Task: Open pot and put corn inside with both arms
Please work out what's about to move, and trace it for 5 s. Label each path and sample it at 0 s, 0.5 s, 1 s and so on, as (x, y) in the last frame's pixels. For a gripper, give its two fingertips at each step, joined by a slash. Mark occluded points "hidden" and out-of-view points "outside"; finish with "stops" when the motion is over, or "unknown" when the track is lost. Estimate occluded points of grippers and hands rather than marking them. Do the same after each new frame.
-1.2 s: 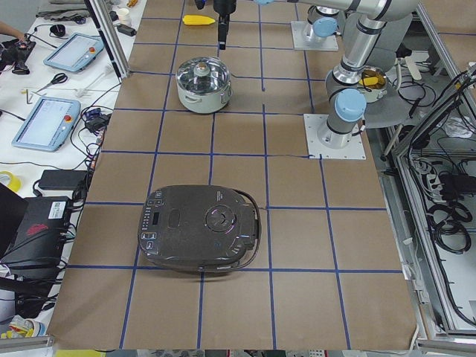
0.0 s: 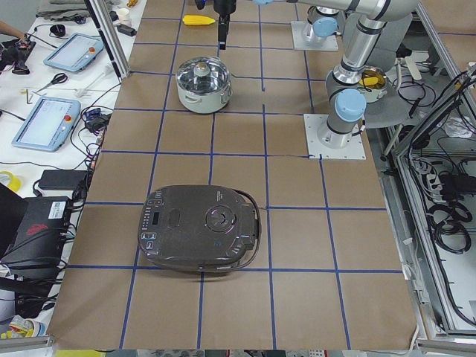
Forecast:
glass pot lid: (202, 73) (202, 73) (202, 73) (202, 73) (202, 73) (202, 73) (202, 73) (202, 73) (202, 72) (201, 70) (198, 102)
left gripper: (222, 50)/(222, 45) (221, 51)/(221, 47) (220, 52)/(220, 48) (212, 52)/(212, 48) (203, 55)/(203, 50) (200, 63)/(200, 57) (197, 71)/(198, 64) (198, 72)/(199, 66) (199, 71)/(199, 66) (198, 68)/(198, 65) (195, 100)/(195, 96)

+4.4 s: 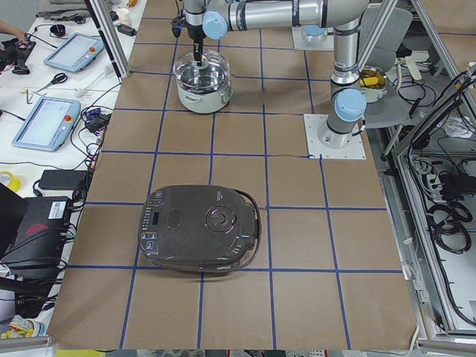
glass pot lid: (201, 67) (198, 98) (196, 129) (196, 146) (197, 149) (199, 152) stops
yellow corn cob: hidden hidden (192, 13) (195, 22) (200, 40) (206, 58) (209, 68) hidden hidden hidden hidden
left gripper: (198, 65)/(198, 61) (195, 97)/(195, 93) (193, 129)/(193, 124) (193, 147)/(193, 141) (194, 150)/(194, 144) (196, 153)/(196, 147) (195, 154)/(195, 147) (191, 151)/(192, 144) (188, 149)/(188, 140) (198, 113)/(199, 105) (209, 74)/(210, 68)
right gripper: (196, 21)/(196, 17) (193, 19)/(193, 15) (190, 18)/(190, 14) (192, 26)/(192, 22) (197, 44)/(197, 39) (203, 62)/(203, 57) (205, 70)/(205, 64) (203, 64)/(203, 58) (202, 58)/(202, 52) outside outside

